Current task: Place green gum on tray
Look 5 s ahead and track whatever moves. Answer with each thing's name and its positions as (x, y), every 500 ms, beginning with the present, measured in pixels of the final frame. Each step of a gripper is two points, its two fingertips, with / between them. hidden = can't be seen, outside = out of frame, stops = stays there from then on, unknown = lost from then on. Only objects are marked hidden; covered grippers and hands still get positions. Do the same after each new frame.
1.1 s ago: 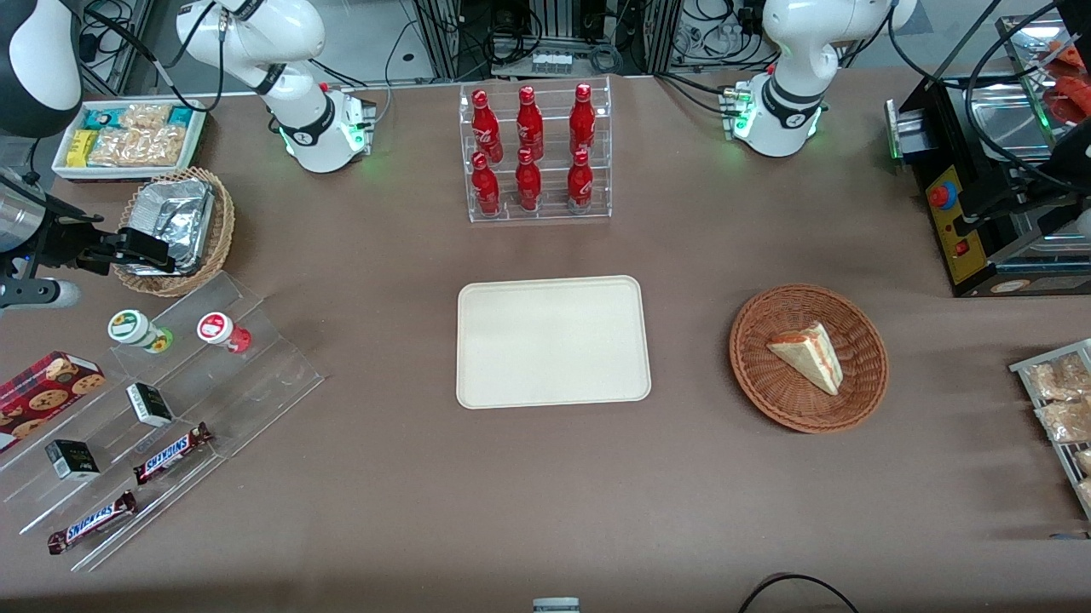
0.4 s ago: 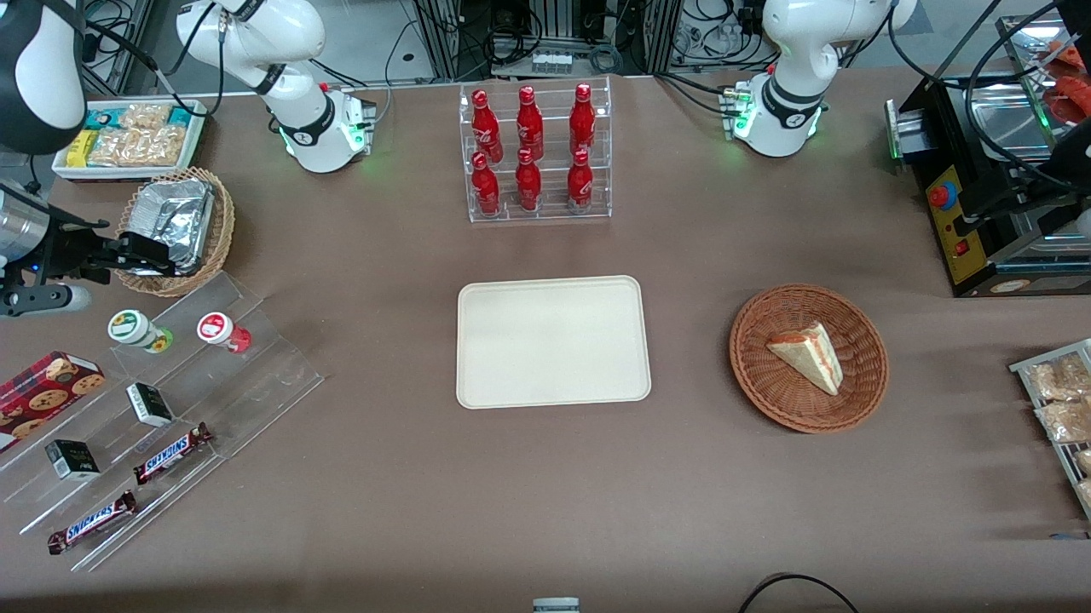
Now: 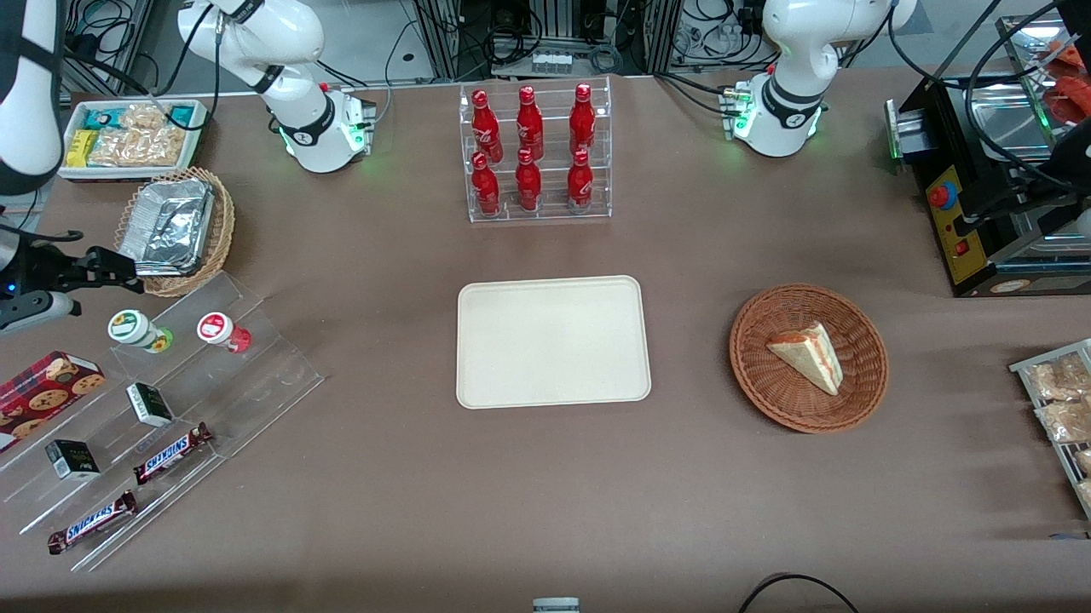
green gum bottle with white lid: (140, 332) (140, 332) (140, 332) (138, 332) (135, 332) (131, 332) (204, 327) (301, 317) (397, 323) (448, 327) hidden
gripper: (83, 310)/(140, 290) (76, 337)/(125, 301) (90, 349)/(135, 311) (108, 348)/(151, 313) (123, 343)/(149, 321) (115, 343)/(143, 320) (187, 336)/(216, 315) (287, 320)/(318, 307) (390, 319)/(422, 314) (475, 331)/(505, 332) (523, 332)/(552, 334)

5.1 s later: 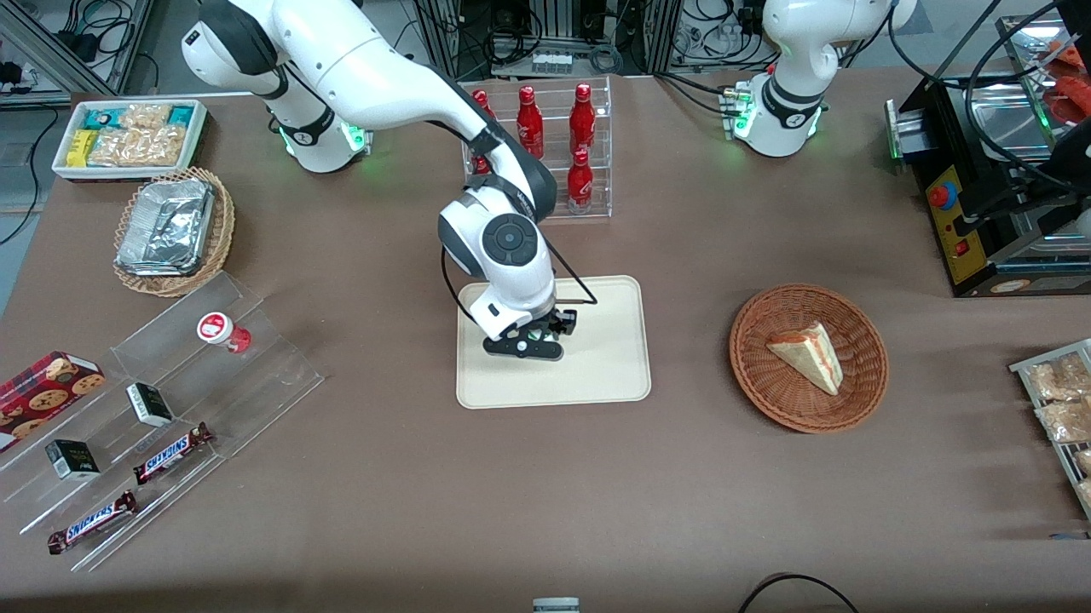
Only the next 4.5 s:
gripper: (528, 333)/(556, 336) (531, 337)/(559, 339) (532, 339)/(563, 341) (524, 340)/(569, 342) (523, 341)/(568, 342) (497, 322)/(547, 322) (449, 302)/(504, 300) (342, 310)/(401, 311) (208, 317)/(268, 320) (159, 283)/(218, 285)

